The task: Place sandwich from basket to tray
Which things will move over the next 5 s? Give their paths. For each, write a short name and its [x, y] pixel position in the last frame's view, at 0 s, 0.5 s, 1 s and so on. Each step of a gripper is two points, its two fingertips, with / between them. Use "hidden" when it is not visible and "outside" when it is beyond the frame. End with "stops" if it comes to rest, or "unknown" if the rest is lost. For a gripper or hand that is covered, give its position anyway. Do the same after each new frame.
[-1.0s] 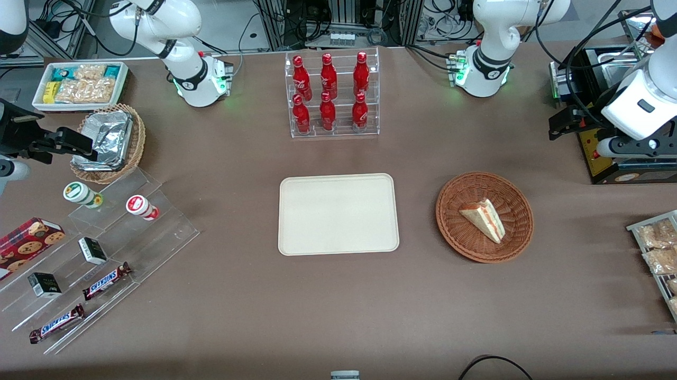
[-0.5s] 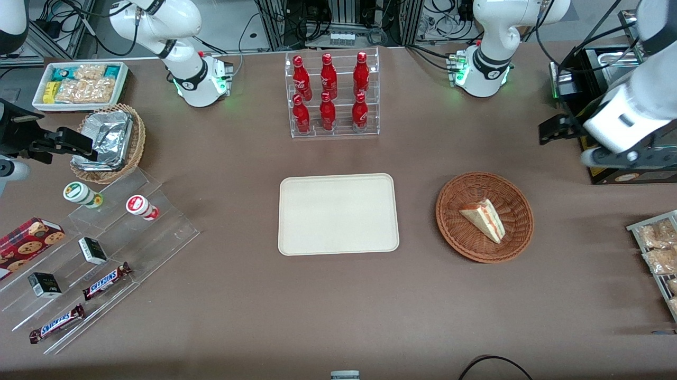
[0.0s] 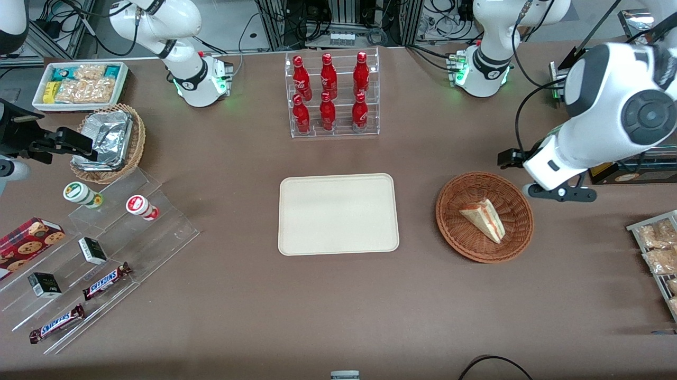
triangular sandwich: [484, 220] [484, 220] [484, 220] [484, 220] [484, 220] [484, 220] [484, 220] [484, 220] [486, 220] [470, 220] [413, 222]
gripper: [504, 165]/[542, 168] [489, 175]/[523, 174] [476, 190]/[504, 178] [479, 200]/[500, 181] [476, 209]/[496, 190] [481, 217]/[498, 196] [480, 222]/[493, 200] [479, 221]/[488, 204] [482, 215]/[486, 209] [475, 210]/[479, 207] [411, 213]/[415, 211]

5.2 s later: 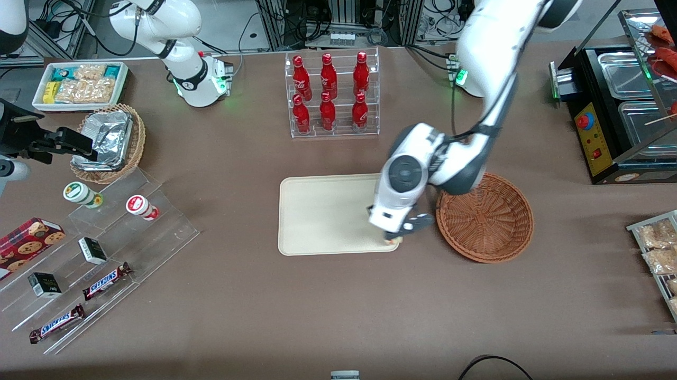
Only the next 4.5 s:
triangular sandwich: [388, 223] [360, 215] [343, 212] stops
gripper: [387, 211]/[391, 209] [359, 202]/[363, 201] [340, 200]/[344, 198] [338, 205]/[342, 204] [322, 208]/[344, 202] [318, 202]/[347, 194] [346, 207]/[376, 196] [390, 220]/[420, 207] [444, 211]/[476, 201] [514, 184]/[552, 187]

